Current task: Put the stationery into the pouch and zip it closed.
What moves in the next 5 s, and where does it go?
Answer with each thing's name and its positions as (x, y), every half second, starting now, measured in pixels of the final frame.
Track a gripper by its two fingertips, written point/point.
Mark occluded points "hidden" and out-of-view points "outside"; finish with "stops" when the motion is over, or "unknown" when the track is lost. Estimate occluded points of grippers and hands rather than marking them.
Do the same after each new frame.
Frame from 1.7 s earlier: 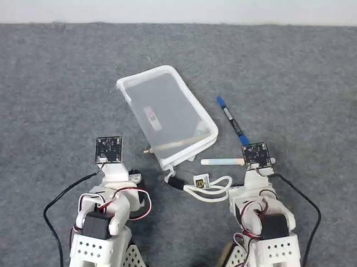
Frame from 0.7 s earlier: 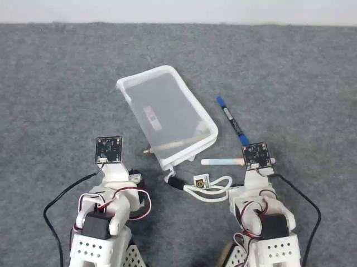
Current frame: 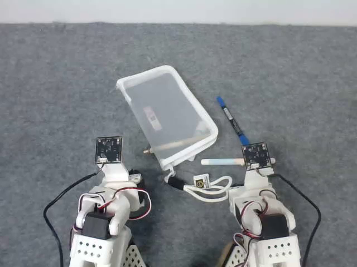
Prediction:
left gripper: (128, 174)/(133, 173) (128, 174)/(133, 173) (128, 174)/(133, 173) (128, 174)/(133, 173) (128, 174)/(133, 173) (130, 173)/(135, 173) (121, 174)/(126, 175) (102, 176)/(106, 176) (100, 176)/(105, 176) (100, 176)/(105, 176) (95, 167)/(100, 167)
right gripper: (233, 186)/(238, 185) (233, 186)/(238, 185) (233, 186)/(238, 185) (233, 186)/(238, 185) (233, 186)/(238, 185) (233, 186)/(238, 185) (239, 178)/(244, 177) (242, 162)/(246, 160) (216, 165)/(226, 154) (188, 178)/(204, 160) (179, 183)/(195, 165)

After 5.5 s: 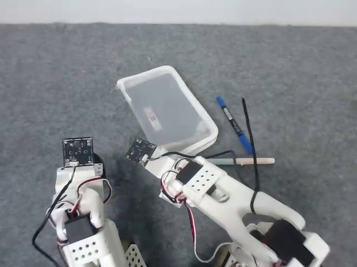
translucent mesh zip pouch: (167, 116) (167, 116) (168, 116) (168, 115) (169, 114) (170, 112) (170, 115) (170, 115) (166, 109) (162, 108) (159, 112)
left gripper: (89, 156)/(94, 155) (89, 156)/(95, 155) (90, 156)/(98, 156) (91, 156)/(108, 155) (94, 154)/(124, 152) (98, 151)/(139, 148) (112, 147)/(156, 154) (123, 142)/(168, 157) (120, 139)/(155, 145) (117, 137)/(141, 140) (114, 137)/(128, 139)
right gripper: (174, 185)/(189, 170) (174, 182)/(181, 176) (175, 181)/(179, 177) (173, 176)/(177, 172) (173, 169)/(177, 165) (173, 161)/(177, 158) (173, 160)/(177, 157) (173, 160)/(177, 157) (172, 161)/(176, 158) (175, 159)/(179, 156) (180, 155)/(184, 152)

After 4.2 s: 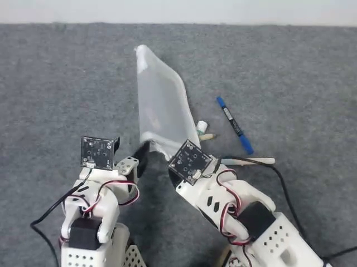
translucent mesh zip pouch: (165, 106) (161, 110) (158, 113) (153, 115) (150, 116) (155, 117) (158, 119) (155, 121) (154, 122) (149, 123) (147, 123)
left gripper: (119, 137)/(149, 141) (116, 137)/(136, 140) (113, 137)/(122, 138) (108, 137)/(111, 137) (103, 137)/(113, 138) (101, 137)/(130, 141) (116, 141)/(138, 142) (120, 144)/(127, 144) (120, 144)/(124, 145) (114, 143)/(118, 144) (113, 143)/(117, 144)
right gripper: (172, 162)/(176, 159) (177, 158)/(181, 154) (182, 154)/(186, 150) (190, 147)/(193, 144) (197, 143)/(201, 140) (197, 146)/(201, 143) (198, 147)/(202, 144) (195, 153)/(199, 150) (198, 155)/(208, 147) (212, 144)/(229, 136) (220, 127)/(239, 119)

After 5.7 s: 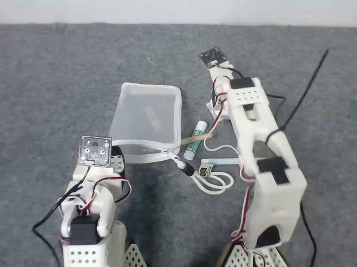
translucent mesh zip pouch: (147, 123) (145, 124) (143, 124) (137, 124) (130, 121) (130, 109) (125, 100) (119, 97) stops
blue and black marker: hidden hidden (227, 128) (231, 128) (232, 128) (234, 128) (238, 128) (239, 124) (224, 119) (199, 117) (171, 105)
left gripper: (113, 143)/(117, 144) (111, 144)/(114, 144) (109, 144)/(113, 144) (102, 139)/(106, 140) (92, 126)/(96, 127) (91, 110)/(95, 111) (85, 100)/(89, 100) (77, 99)/(81, 98) stops
right gripper: (218, 113)/(237, 105) (216, 114)/(232, 107) (218, 114)/(228, 110) (223, 114)/(228, 112) (224, 114)/(229, 112) (226, 114)/(232, 111) (230, 112)/(236, 110) (230, 106)/(236, 105) (214, 102)/(221, 100) (187, 102)/(195, 100) (159, 92)/(168, 89)

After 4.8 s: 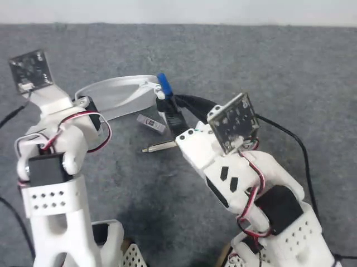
translucent mesh zip pouch: (118, 96) (118, 96) (118, 96) (118, 97) (119, 99) (116, 99) (108, 97) (100, 94) stops
blue and black marker: (178, 112) (160, 95) (150, 82) (136, 82) (127, 91) (126, 103) hidden hidden hidden hidden hidden
left gripper: (77, 98)/(81, 97) (77, 98)/(81, 97) (77, 98)/(81, 97) (77, 98)/(81, 97) (77, 98)/(81, 97) (74, 98)/(78, 97) (66, 101)/(70, 99) (58, 103)/(62, 101) stops
right gripper: (166, 99)/(174, 97) (148, 81)/(158, 77) (144, 68)/(158, 65) (132, 70)/(143, 68) (124, 82)/(134, 79) (126, 101)/(138, 94) (133, 108)/(146, 96) (146, 108)/(161, 95) (174, 117)/(192, 109) (200, 141)/(218, 131) (210, 162)/(225, 148)

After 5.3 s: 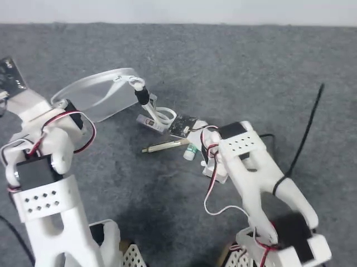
pastel blue and pink pen: (238, 165) (238, 166) (238, 170) (234, 173) (232, 170) (232, 171) (232, 177) (231, 185) (224, 180) (190, 154) (152, 127)
right gripper: (211, 170)/(225, 156) (212, 167)/(225, 154) (216, 162)/(225, 156) (217, 159)/(222, 155) (218, 154)/(223, 151) (219, 153)/(225, 150) (216, 160)/(222, 156) (214, 168)/(220, 163) (212, 158)/(220, 155) (185, 135)/(195, 131) (152, 110)/(166, 105)

